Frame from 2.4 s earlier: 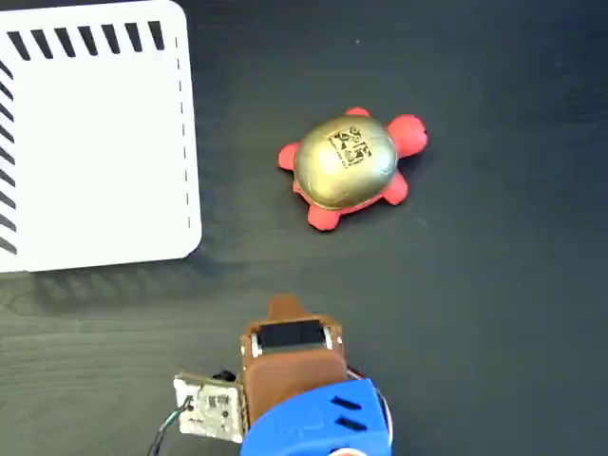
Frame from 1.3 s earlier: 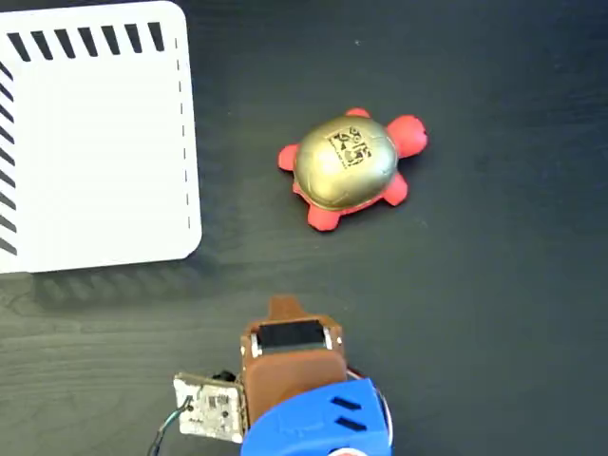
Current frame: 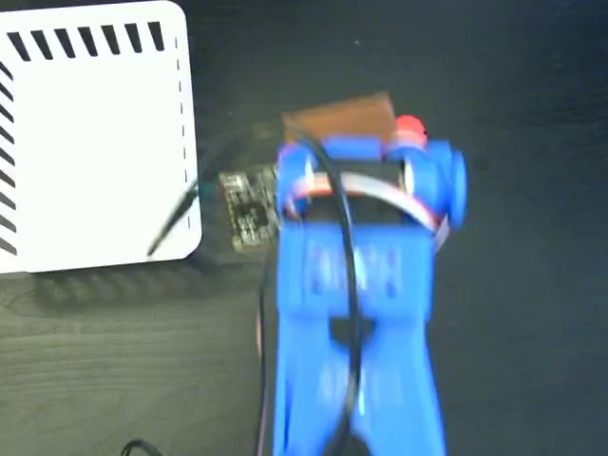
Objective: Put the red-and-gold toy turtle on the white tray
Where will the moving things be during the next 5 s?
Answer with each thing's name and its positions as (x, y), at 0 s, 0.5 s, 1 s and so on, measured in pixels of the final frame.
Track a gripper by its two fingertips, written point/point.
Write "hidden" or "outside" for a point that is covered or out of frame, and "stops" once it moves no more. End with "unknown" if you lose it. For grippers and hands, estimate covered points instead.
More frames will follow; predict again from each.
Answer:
red-and-gold toy turtle: (351, 166) (351, 166) (351, 166) (351, 166) (351, 166) (352, 167) (355, 169) (358, 171) (361, 166) (363, 158) (345, 111)
brown robot gripper: (336, 128)/(339, 147) (338, 111)/(360, 163) (326, 101)/(366, 173) (320, 102)/(366, 181) (325, 109)/(371, 190) (330, 117)/(374, 198) (337, 127)/(374, 200) (344, 136)/(374, 203) (348, 134)/(376, 199) (351, 125)/(377, 192) (334, 76)/(356, 149)

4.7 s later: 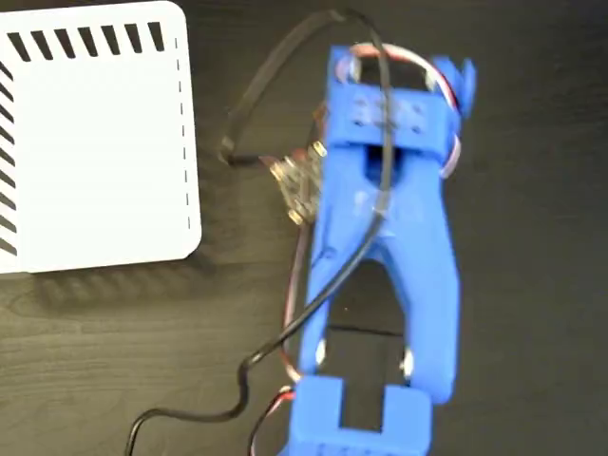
red-and-gold toy turtle: (364, 155) (318, 102) (217, 83) (123, 83) (112, 93) (101, 104) (98, 112) (101, 117) stops
brown robot gripper: (351, 122)/(378, 189) (310, 65)/(329, 141) (212, 44)/(225, 124) (121, 44)/(128, 124) (112, 56)/(116, 132) (102, 68)/(104, 141) (98, 66)/(99, 147) (97, 56)/(99, 150) (93, 46)/(96, 139) (71, 5)/(81, 76) outside

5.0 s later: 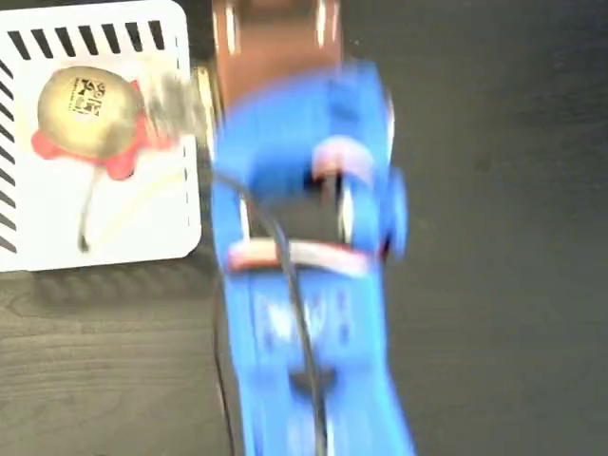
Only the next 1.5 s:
brown robot gripper: outside (266, 185)/(268, 197) (281, 274)/(282, 283) (287, 296)/(288, 304)

